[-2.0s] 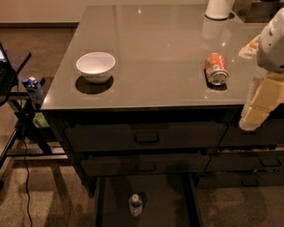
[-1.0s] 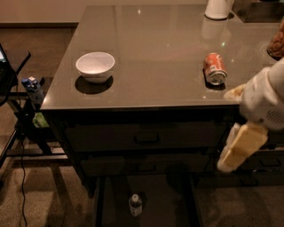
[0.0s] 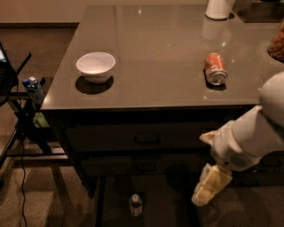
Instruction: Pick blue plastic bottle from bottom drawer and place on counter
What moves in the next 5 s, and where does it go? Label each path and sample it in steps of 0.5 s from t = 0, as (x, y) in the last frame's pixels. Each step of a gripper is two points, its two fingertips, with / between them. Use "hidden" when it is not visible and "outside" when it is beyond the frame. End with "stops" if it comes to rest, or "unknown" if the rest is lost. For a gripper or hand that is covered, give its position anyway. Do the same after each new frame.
robot gripper: (197, 202)/(201, 138) (189, 208)/(195, 147) (182, 214)/(190, 157) (176, 219)/(185, 166) (172, 222)/(181, 173) (167, 225)/(178, 181) (164, 225)/(175, 190) (159, 225)/(172, 194) (158, 225)/(171, 196) (154, 225)/(167, 196) (146, 223)/(160, 192)

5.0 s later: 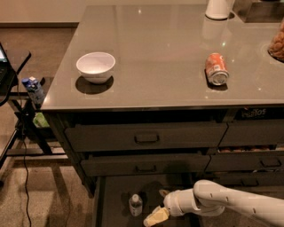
clear plastic bottle with white cap: (136, 205) (136, 205) (136, 205) (136, 205) (136, 205) (136, 205) (136, 205) (135, 207) (134, 209) (132, 210) (130, 212)
robot gripper: (146, 223)/(160, 192) (142, 222)/(156, 192) (137, 221)/(152, 192) (133, 220)/(148, 192) (130, 220)/(144, 192) (129, 219)/(142, 192) (127, 216)/(138, 194) (128, 214)/(135, 196) (129, 211)/(133, 198) (128, 212)/(132, 199) (126, 212)/(130, 200)

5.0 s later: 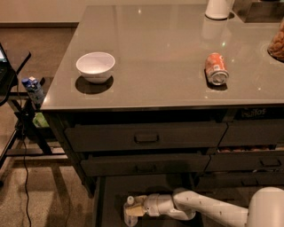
clear plastic bottle with white cap: (130, 212) (130, 208) (129, 200) (130, 198) (133, 190) (132, 183) (132, 176) (134, 169) (136, 163) (139, 156) (142, 150)
robot gripper: (126, 212)/(130, 200) (125, 208)/(129, 196) (123, 202)/(127, 190) (124, 199)/(128, 187) (126, 192)/(130, 179) (125, 185)/(130, 172) (124, 178)/(129, 164) (126, 171)/(131, 158) (127, 165)/(133, 151) (129, 159)/(136, 144) (133, 154)/(140, 137)

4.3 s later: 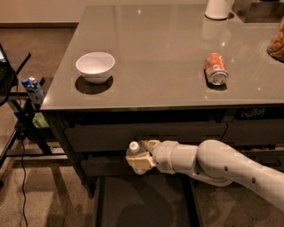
clear plastic bottle with white cap: (138, 158) (141, 152) (145, 146) (148, 142) (153, 134) (158, 124) (164, 111) (166, 105) (170, 89) (169, 85) (165, 72)
robot gripper: (128, 161)/(135, 146) (132, 155)/(139, 140) (135, 150)/(143, 133) (137, 146)/(145, 129) (142, 137)/(150, 119) (147, 128)/(156, 109) (152, 117)/(162, 94) (154, 111)/(164, 88) (157, 95)/(167, 71) (155, 91)/(167, 68) (153, 75)/(164, 54)

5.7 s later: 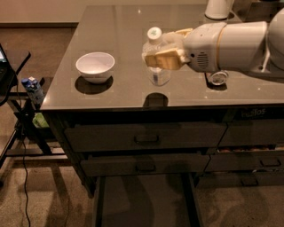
clear plastic bottle with white cap: (157, 57) (157, 54) (161, 48) (163, 46) (162, 45) (163, 53) (162, 59) (160, 61) (160, 63) stops
robot gripper: (146, 59)/(156, 40) (146, 54)/(157, 37) (151, 47)/(162, 31) (154, 42)/(164, 29) (154, 39)/(162, 29) (156, 45)/(164, 36) (156, 50)/(162, 41) (154, 51)/(160, 43) stops

